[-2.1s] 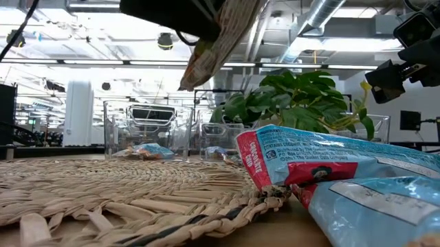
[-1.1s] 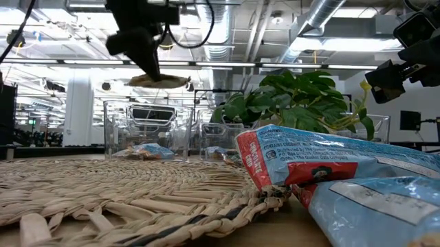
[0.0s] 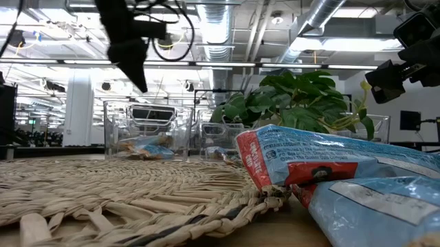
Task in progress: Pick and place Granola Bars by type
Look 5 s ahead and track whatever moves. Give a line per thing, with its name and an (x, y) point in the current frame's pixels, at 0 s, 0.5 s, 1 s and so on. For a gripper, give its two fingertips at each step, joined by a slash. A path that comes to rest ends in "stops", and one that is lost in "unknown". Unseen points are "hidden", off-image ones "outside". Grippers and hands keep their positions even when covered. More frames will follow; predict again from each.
clear plastic bin: (148, 132) (142, 130) (137, 130) stops
round woven placemat: (131, 199) (157, 206) (146, 204) stops
blue chocolate chip granola bar: (331, 159) (351, 161) stops
blue and red granola bar: (378, 211) (392, 213) stops
robot's left gripper: (145, 87)/(145, 91) (132, 99)/(125, 94) (120, 70)/(111, 64) (111, 51)/(98, 43) stops
robot's right gripper: (399, 60)/(368, 79) (399, 60)/(368, 78) (399, 60)/(368, 78) (399, 59)/(368, 78) (399, 60)/(368, 78) (399, 60)/(368, 79) (399, 60)/(368, 79) (399, 60)/(368, 78) (397, 43)/(366, 64) (394, 31)/(366, 60) (396, 44)/(374, 73)

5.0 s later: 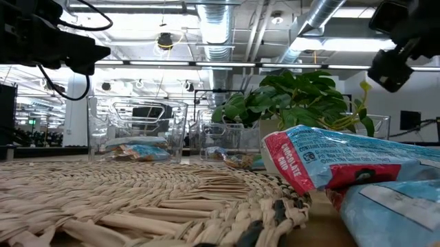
pink and white granola bar: hidden hidden hidden hidden (434, 114) (381, 88) (341, 72) hidden hidden hidden hidden
robot's right gripper: (396, 44)/(374, 73) outside outside outside outside (378, 86)/(378, 87) (331, 60)/(332, 60) (331, 91)/(332, 91) (327, 98)/(335, 93) (320, 92)/(329, 88) (373, 71)/(364, 82)

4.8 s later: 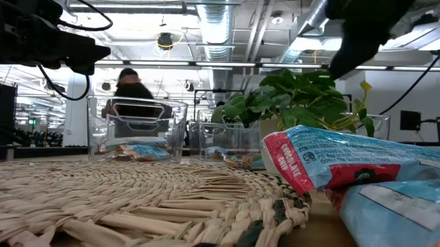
robot's right gripper: (333, 74)/(334, 79) outside/(428, 101) outside outside outside (387, 120)/(388, 120) (318, 78)/(319, 78) (320, 100)/(321, 99) (320, 127)/(322, 124) (309, 113)/(315, 109) (317, 60)/(317, 66)

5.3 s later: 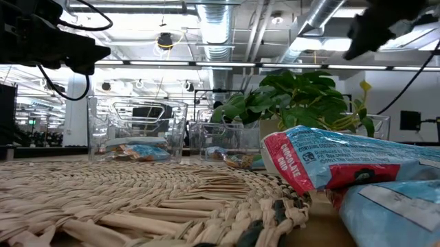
blue granola bar: hidden hidden hidden hidden hidden (337, 33) (278, 51) (237, 83) (229, 124) (225, 145) (224, 147)
robot's right gripper: (360, 45)/(350, 59) outside outside outside outside (388, 50)/(386, 53) (253, 37)/(253, 38) (238, 86)/(238, 86) (232, 95)/(236, 96) (225, 72)/(230, 77) (272, 4)/(262, 25)

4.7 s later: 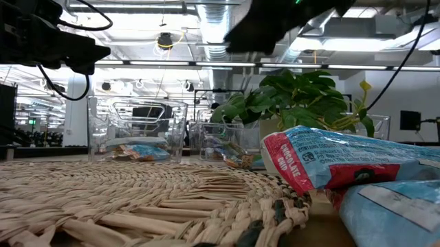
blue chocolate chip granola bar: (348, 160) (348, 160) (348, 160) (348, 160) (348, 160) (348, 160) (349, 162) (351, 164) (353, 167) stops
blue granola bar: hidden hidden hidden hidden hidden hidden hidden hidden (228, 30) (227, 56) (224, 99)
robot's right gripper: (228, 39)/(228, 48) outside/(299, 17) (401, 41)/(399, 74) (439, 115)/outside (437, 159)/outside (438, 176)/outside outside (388, 84)/(386, 87) (248, 3)/(248, 6) (231, 64)/(231, 65) (229, 93)/(229, 94)

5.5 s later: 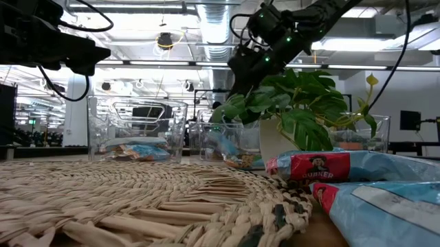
blue chocolate chip granola bar: (353, 168) (353, 168) (353, 168) (353, 168) (353, 168) (353, 168) (353, 170) (350, 167) (335, 127) (297, 15) (276, 5)
green plant in white pot: (293, 119) (293, 119) (293, 119) (293, 119) (293, 119) (293, 119) (293, 119) (291, 119) (287, 120) (284, 124) (284, 124)
robot's right gripper: (227, 101)/(233, 103) (228, 37)/(231, 54) outside outside/(389, 45) outside/(435, 136) outside/(412, 174) outside/(402, 169) outside/(425, 188) (409, 131)/(401, 138) outside/(302, 9) (232, 8)/(232, 11)

